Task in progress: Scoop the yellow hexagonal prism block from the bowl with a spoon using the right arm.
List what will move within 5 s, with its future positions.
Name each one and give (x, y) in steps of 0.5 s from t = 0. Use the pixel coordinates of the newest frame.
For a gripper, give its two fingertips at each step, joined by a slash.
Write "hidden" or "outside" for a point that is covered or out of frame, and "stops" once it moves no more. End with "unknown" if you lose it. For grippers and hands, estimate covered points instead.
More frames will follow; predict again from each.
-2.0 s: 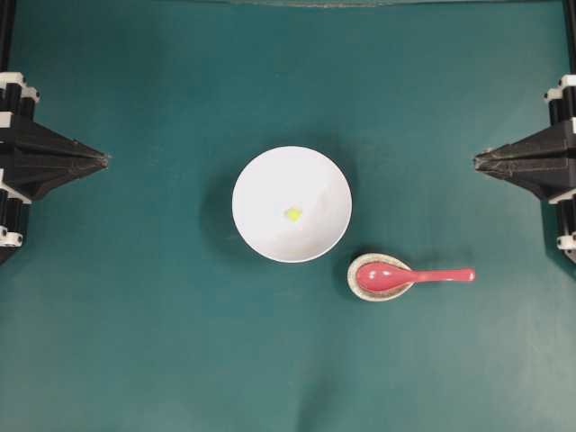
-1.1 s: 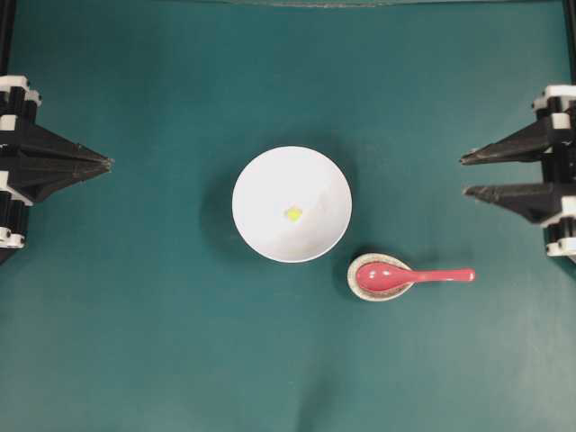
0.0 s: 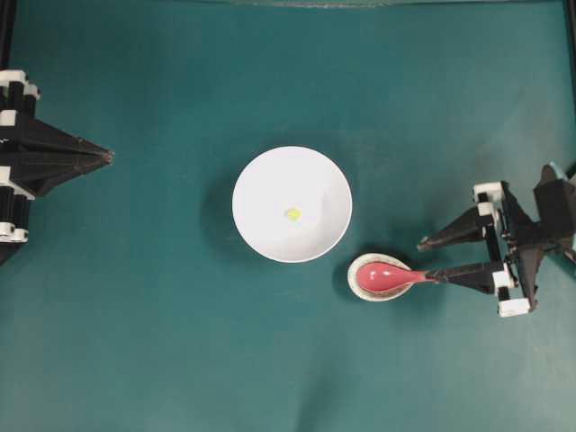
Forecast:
red ceramic spoon: (410, 276) (410, 276) (410, 276) (410, 276) (410, 275) (404, 265) (394, 249) (366, 211) (347, 206) (337, 203) (334, 210)
robot's right gripper: (435, 286)/(425, 235) (435, 297)/(428, 248) (434, 299)/(427, 251) (432, 299)/(426, 251) (428, 290)/(425, 259) (428, 292)/(424, 259) (416, 268)/(413, 233) (381, 223)/(382, 190) (357, 215)/(360, 185) (343, 209)/(348, 179) (340, 218)/(345, 189)

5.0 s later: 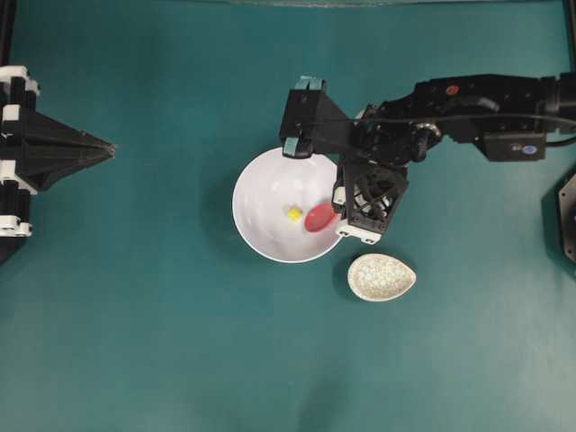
red ceramic spoon: (334, 211) (320, 208) (299, 202) (285, 196) (313, 192) (339, 199) (342, 206) (334, 208) (325, 209) (309, 203) (294, 196)
yellow hexagonal prism block: (293, 214) (284, 209) (270, 193) (298, 217) (299, 217) (300, 217) (300, 217) (297, 216) (294, 215) (279, 209) (263, 202)
robot's right gripper: (340, 218)/(344, 189) (321, 215)/(327, 186) (302, 210)/(308, 181) (286, 202)/(293, 173) (311, 198)/(317, 167) (349, 209)/(356, 179) (354, 212)/(362, 183) (345, 216)/(354, 187) (328, 217)/(337, 189) (302, 206)/(311, 179) (288, 200)/(298, 172)

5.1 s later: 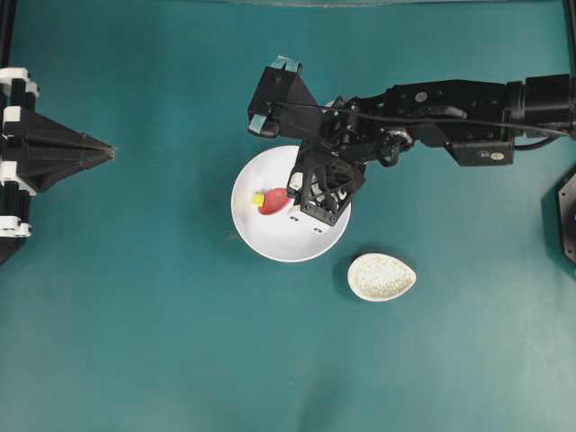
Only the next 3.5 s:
red ceramic spoon: (290, 194) (290, 193) (290, 194) (286, 196) (285, 195) (292, 186) (307, 177) (325, 173)
yellow hexagonal prism block: (258, 200) (255, 198) (248, 195) (245, 199) (244, 199) (249, 189) (266, 179) (285, 176)
robot's right gripper: (287, 199)/(297, 171) (289, 197)/(298, 169) (289, 200)/(297, 171) (285, 202)/(293, 173) (288, 205)/(296, 176) (291, 200)/(296, 167) (324, 193)/(327, 157) (346, 191)/(348, 155)

